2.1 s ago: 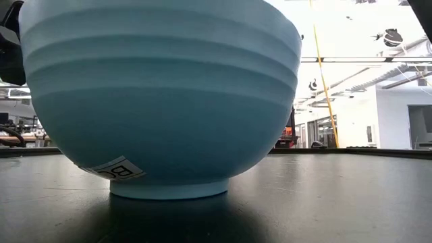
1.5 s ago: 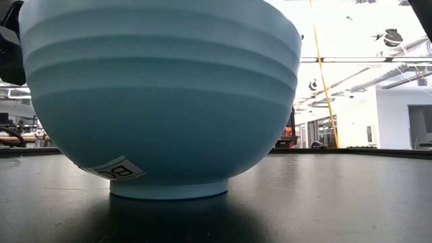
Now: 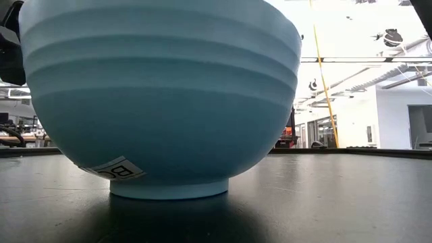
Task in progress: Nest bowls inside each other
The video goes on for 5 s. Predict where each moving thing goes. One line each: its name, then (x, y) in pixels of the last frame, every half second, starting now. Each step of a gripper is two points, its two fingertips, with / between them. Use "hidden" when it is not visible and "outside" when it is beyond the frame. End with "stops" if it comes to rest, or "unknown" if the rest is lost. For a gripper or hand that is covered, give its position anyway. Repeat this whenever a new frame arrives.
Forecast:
right gripper: outside outside outside outside outside (307, 62)/(320, 46) (323, 79)/(337, 65) (326, 80)/(341, 67) (328, 81)/(343, 68) (328, 82)/(343, 68) (329, 81)/(347, 66)

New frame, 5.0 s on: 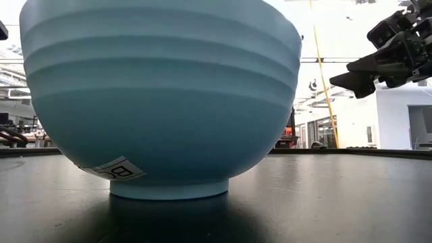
right gripper: (329, 81)/(347, 66) (329, 81)/(347, 66) (329, 81)/(347, 66) (329, 81)/(347, 66) (330, 82)/(347, 68) (330, 84)/(347, 70) (330, 85)/(347, 71) (330, 85)/(347, 71) (331, 86)/(349, 72) stops

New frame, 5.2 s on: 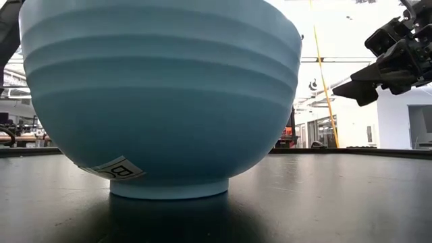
right gripper: (333, 91)/(350, 76) (333, 92)/(350, 77) (333, 92)/(350, 77) (333, 92)/(350, 77) (334, 92)/(352, 77) (334, 92)/(353, 76) (335, 92)/(354, 77) (340, 91)/(360, 76) (357, 80)/(379, 68) (374, 68)/(398, 60) (398, 46)/(420, 45)

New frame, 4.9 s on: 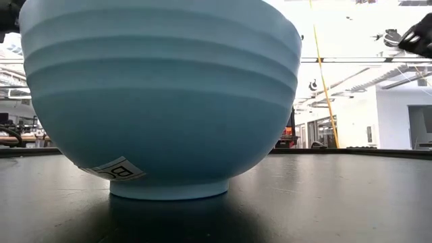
red bowl: hidden hidden hidden hidden hidden (387, 12) (298, 1) hidden hidden hidden hidden
right gripper: (398, 46)/(420, 45) outside outside outside outside (346, 46)/(361, 27) (287, 28)/(297, 10) outside outside outside outside

